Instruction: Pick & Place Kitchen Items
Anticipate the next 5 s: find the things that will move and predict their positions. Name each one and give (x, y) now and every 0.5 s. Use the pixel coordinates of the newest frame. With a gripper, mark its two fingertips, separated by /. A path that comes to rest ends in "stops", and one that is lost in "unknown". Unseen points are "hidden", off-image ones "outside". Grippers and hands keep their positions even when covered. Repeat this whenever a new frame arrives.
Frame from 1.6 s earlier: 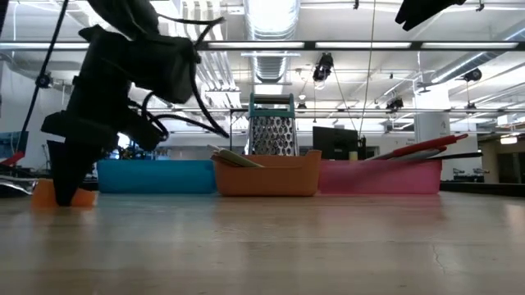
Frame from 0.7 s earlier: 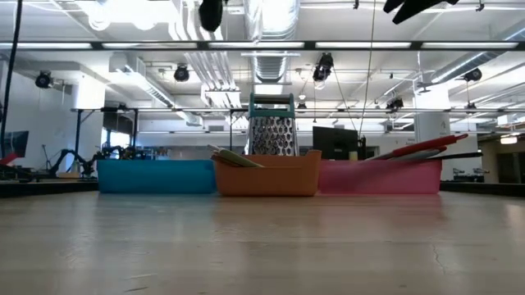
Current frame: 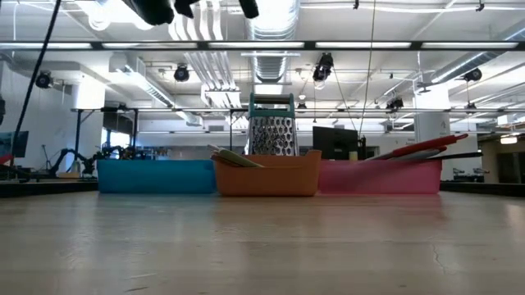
orange spatula with clear handle: hidden hidden hidden hidden hidden hidden hidden hidden (363, 19) (349, 20) (340, 19)
robot's left gripper: outside outside outside outside outside outside (234, 81)/(230, 61) (235, 16)/(235, 4) outside (293, 6)/outside (302, 16)/(296, 0)
robot's right gripper: outside outside outside outside outside outside outside (435, 24)/(435, 24) (414, 27)/(414, 27) (394, 35)/(394, 35) (375, 30)/(375, 30)

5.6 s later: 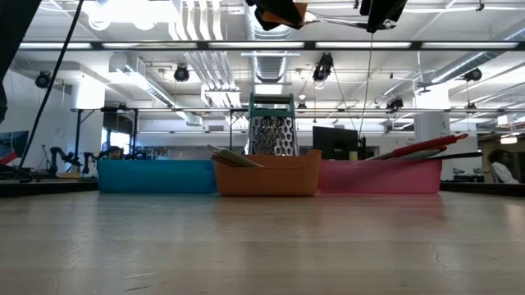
orange spatula with clear handle: (330, 18) (288, 21) (240, 32) (194, 69) (177, 115) (171, 148) hidden hidden hidden hidden hidden
robot's left gripper: (295, 21)/(294, 19) (277, 28)/(276, 27) (223, 24)/(224, 23) (177, 73)/(178, 72) (166, 117)/(166, 116) (154, 148)/(155, 147) (156, 167)/(159, 166) (180, 111)/(185, 104) outside outside outside
robot's right gripper: (373, 29)/(373, 29) (384, 17)/(382, 25) (406, 21)/(403, 34) (404, 17)/(401, 28) (404, 16)/(402, 28) (397, 24)/(397, 34) (394, 26)/(395, 36) (385, 22)/(386, 32) outside outside (432, 0)/(432, 0)

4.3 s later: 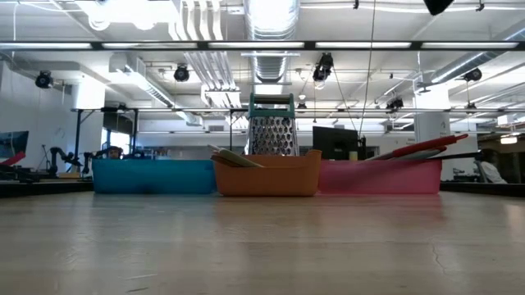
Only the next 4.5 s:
robot's left gripper: outside outside (117, 44)/(116, 44) (119, 82)/(119, 82) (116, 111)/(116, 111) stops
robot's right gripper: outside outside (430, 28)/(430, 28) (420, 74)/(420, 74) (423, 116)/(423, 116) stops

